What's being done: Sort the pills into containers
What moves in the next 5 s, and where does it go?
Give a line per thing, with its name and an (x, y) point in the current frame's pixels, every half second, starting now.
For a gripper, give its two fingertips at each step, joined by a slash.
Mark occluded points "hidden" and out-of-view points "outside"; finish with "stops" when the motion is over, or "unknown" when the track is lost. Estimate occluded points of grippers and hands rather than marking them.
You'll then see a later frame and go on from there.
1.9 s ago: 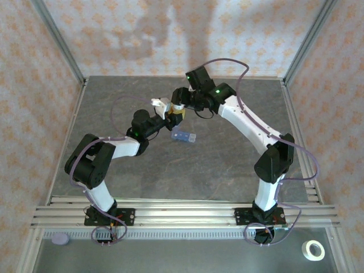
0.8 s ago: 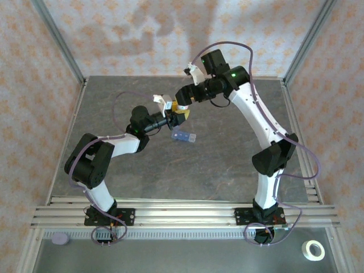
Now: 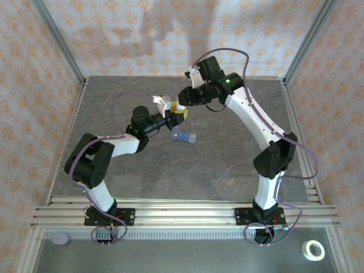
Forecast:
robot's right gripper: (180, 102)/(186, 101) (174, 98)/(186, 101) (185, 88)/(200, 87) (176, 99)/(188, 96) (178, 101)/(185, 98) (175, 103)/(182, 103) (179, 93)/(194, 94) (179, 94)/(193, 91) (177, 101)/(188, 98) (178, 101)/(186, 101) (172, 98)/(184, 100)

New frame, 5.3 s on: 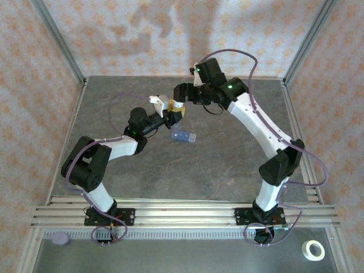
robot's right gripper: (176, 96)/(192, 98) (177, 96)/(191, 92) (177, 101)/(189, 97) (178, 101)/(186, 99) (178, 103)/(185, 103) (174, 99)/(187, 101) (179, 97)/(193, 92) (179, 104)/(189, 100) (181, 103)/(186, 101) (175, 105)/(183, 106) (187, 98)/(199, 95)

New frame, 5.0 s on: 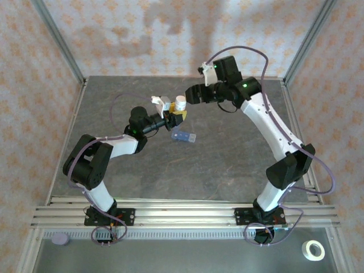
white pill bottle: (180, 105) (181, 105) (181, 106) (179, 106) (177, 104) (180, 105) (180, 105) (179, 105) (179, 105) (184, 107) (199, 110)
robot's left gripper: (181, 106)/(186, 111) (183, 106)/(187, 111) (183, 106)/(187, 112) (179, 108)/(184, 113) (178, 106)/(183, 110) (182, 105)/(186, 111) (182, 105)/(186, 110) (181, 107)/(185, 111) (181, 106)/(185, 111) (180, 105)/(185, 110) (175, 112)/(185, 123)
robot's right gripper: (186, 97)/(199, 95) (177, 101)/(189, 97) (180, 102)/(186, 100) (177, 104)/(184, 105) (183, 95)/(195, 99) (177, 96)/(191, 94) (176, 101)/(185, 100) (176, 101)/(182, 101) (175, 100)/(183, 100) (176, 99)/(183, 99) (191, 102)/(197, 103)

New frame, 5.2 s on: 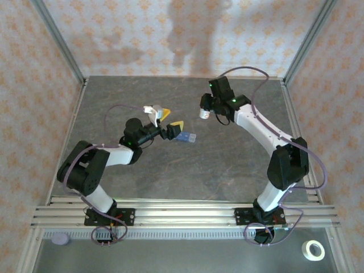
white pill bottle: (205, 111) (217, 118) (222, 123) (223, 123) (223, 123) hidden hidden hidden hidden hidden hidden
robot's left gripper: (170, 111)/(182, 122) (161, 100)/(177, 107) (156, 101)/(173, 107) (157, 101)/(173, 107) (158, 100)/(175, 106) (162, 102)/(169, 104) (168, 106)/(168, 106) (173, 109)/(173, 109) (176, 115)/(176, 115) (177, 119)/(177, 119) (177, 120)/(178, 120)
robot's right gripper: (204, 102)/(210, 104) (219, 111)/(225, 112) (220, 115)/(228, 118) (216, 114)/(231, 119) (195, 103)/(210, 105) (189, 132)/(203, 132) (189, 135)/(203, 135) stops

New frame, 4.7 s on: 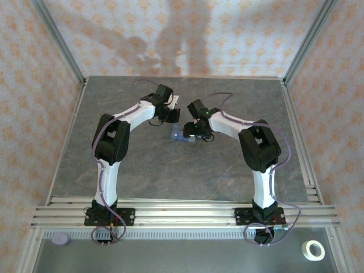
robot's left gripper: (177, 119)/(177, 119) (178, 120)/(178, 120) (178, 121)/(178, 121) (178, 114)/(178, 114) (177, 120)/(177, 120) (177, 121)/(177, 121) (176, 127)/(176, 127) (174, 133)/(174, 133) (175, 136)/(175, 136) stops

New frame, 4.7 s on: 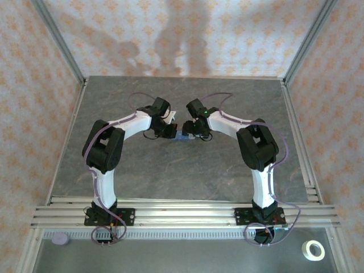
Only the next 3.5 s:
robot's left gripper: (174, 136)/(175, 136) (173, 131)/(176, 132) (151, 89)/(170, 91) (99, 101)/(123, 99) (105, 131)/(125, 128) (112, 127)/(132, 127) stops
robot's right gripper: (187, 134)/(199, 135) (187, 131)/(199, 133) (194, 107)/(213, 111) (249, 86)/(268, 97) (257, 114)/(276, 123) (252, 127)/(272, 134) (252, 124)/(271, 130) (250, 124)/(269, 130)

